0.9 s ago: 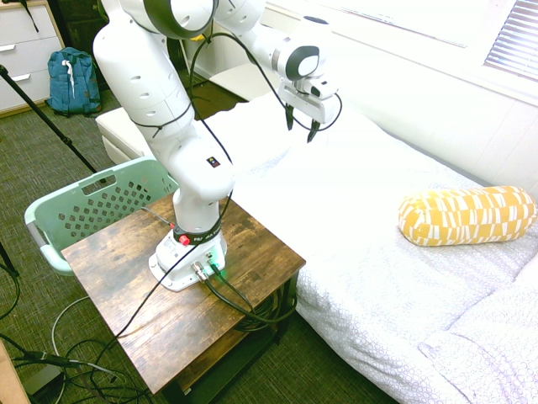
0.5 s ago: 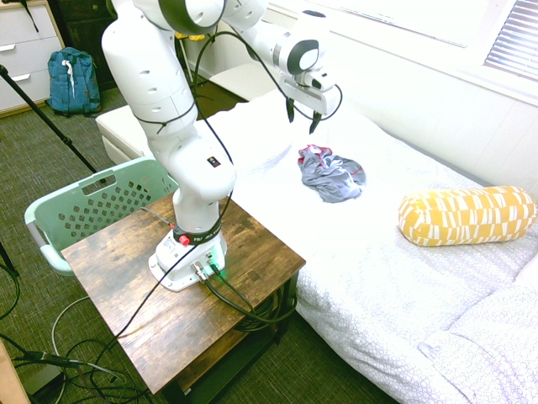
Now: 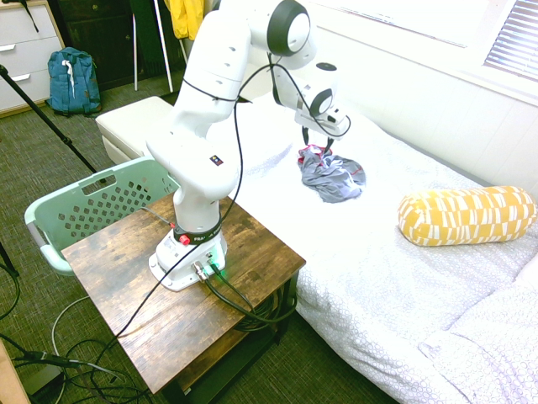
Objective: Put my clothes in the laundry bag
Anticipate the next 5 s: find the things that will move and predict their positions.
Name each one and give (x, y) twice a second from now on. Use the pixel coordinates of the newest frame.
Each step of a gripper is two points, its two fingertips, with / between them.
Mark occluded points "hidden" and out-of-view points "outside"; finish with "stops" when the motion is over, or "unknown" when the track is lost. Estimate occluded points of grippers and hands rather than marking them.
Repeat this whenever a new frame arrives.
grey garment with red trim: (331, 174) (331, 174) (331, 174) (331, 175) (331, 175) (331, 175) (330, 171) (324, 157) (302, 141) (261, 132) (190, 148)
robot gripper: (306, 145)/(324, 154) (314, 168)/(331, 176) (316, 183)/(333, 189) (319, 181)/(332, 185) (322, 179)/(332, 182) (325, 179)/(331, 180) (329, 161)/(333, 162) (323, 129)/(327, 130) (291, 105)/(296, 105) (242, 92)/(246, 92) (159, 115)/(163, 115)

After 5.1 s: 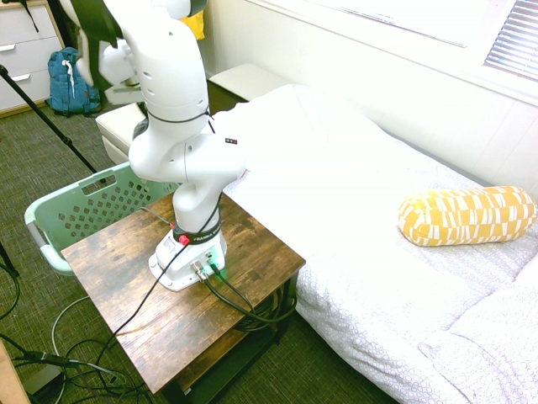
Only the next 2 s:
grey garment with red trim: (181, 150) (91, 201) (93, 201) hidden hidden
robot gripper: (148, 119)/(152, 118) (80, 170)/(86, 169) (83, 174)/(89, 173) (86, 174)/(95, 171) (131, 135)/(151, 128)

